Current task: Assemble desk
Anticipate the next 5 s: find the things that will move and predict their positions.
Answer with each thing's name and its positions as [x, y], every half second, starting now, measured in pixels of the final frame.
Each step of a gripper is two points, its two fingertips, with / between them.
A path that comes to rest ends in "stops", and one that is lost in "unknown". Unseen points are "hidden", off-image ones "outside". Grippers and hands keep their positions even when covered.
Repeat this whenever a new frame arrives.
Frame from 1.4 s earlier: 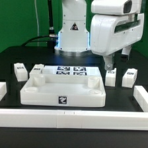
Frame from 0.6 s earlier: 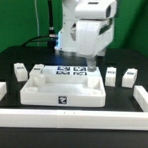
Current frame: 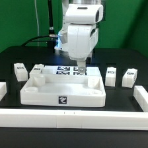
white square tabletop: [64, 89] [64, 89] [64, 89] [64, 89] [64, 90] [65, 90] [75, 94] [81, 96] [95, 99] [97, 100] [97, 100]
gripper: [83, 72]/[87, 64] [77, 78]/[77, 73] [79, 83]/[81, 77] [80, 82]/[80, 79] [80, 81]/[80, 80] [81, 82]/[81, 81] [86, 83]/[86, 82] [91, 84]/[90, 84] [105, 87]/[105, 86] [109, 88]/[109, 87] [109, 89]/[107, 82]

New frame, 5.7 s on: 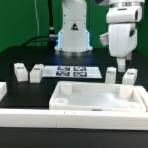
gripper: [123, 71]/[127, 66] [123, 70]/[132, 66] [123, 69]/[140, 66] [120, 69]/[143, 67] [122, 67]/[146, 67] [118, 69]/[139, 71] [115, 73]/[137, 75] [113, 72]/[135, 74] [116, 69]/[138, 71] [120, 70]/[142, 72] [120, 72]/[142, 74]

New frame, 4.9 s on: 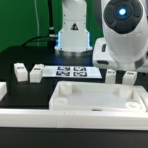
white table leg: [130, 78] [130, 78] [130, 78] [130, 78] [130, 78] [130, 78] [130, 78] [130, 78] [131, 78] [131, 71] [130, 60]
gripper: [120, 72]/[142, 74] [119, 71]/[141, 73] [120, 74]/[142, 76] [121, 75]/[142, 77] [121, 74]/[143, 76] [122, 75]/[144, 77] [123, 77]/[145, 79] [124, 79]/[141, 81] [128, 80]/[137, 81] [125, 66]/[135, 67] [124, 57]/[134, 57]

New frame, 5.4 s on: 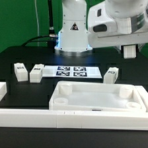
white table leg: [129, 51] [131, 52] [133, 52] [135, 50] [133, 54] [133, 57] [134, 62] [136, 70] [138, 75] [139, 77] [139, 79]
gripper: [124, 52]/[135, 51] [127, 48]/[138, 47] [124, 40]/[137, 39] [128, 39]/[141, 38] [126, 41]/[139, 40] [126, 44]/[139, 43] [129, 47]/[142, 47] [132, 55]/[144, 55] [135, 61]/[147, 61] [137, 62]/outside [137, 65]/outside

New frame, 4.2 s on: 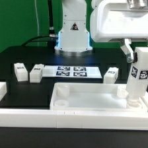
white table leg: [139, 75] [139, 78] [139, 80] [139, 83] stops
gripper: [136, 61]/[147, 61] [137, 63]/outside [136, 68]/outside [136, 70]/outside [129, 70]/outside [123, 55]/outside [121, 57]/outside [129, 62]/outside [126, 68]/outside [133, 67]/[145, 65] [133, 66]/[146, 65]

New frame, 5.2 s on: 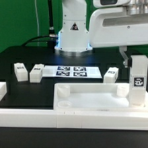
gripper: [132, 66]/[146, 66] [132, 66]/[146, 67] [128, 66]/outside [126, 67]/outside [127, 70]/outside [129, 71]/outside [134, 69]/[144, 67] [133, 69]/[146, 68] [134, 68]/[147, 69] [136, 68]/outside [129, 67]/outside

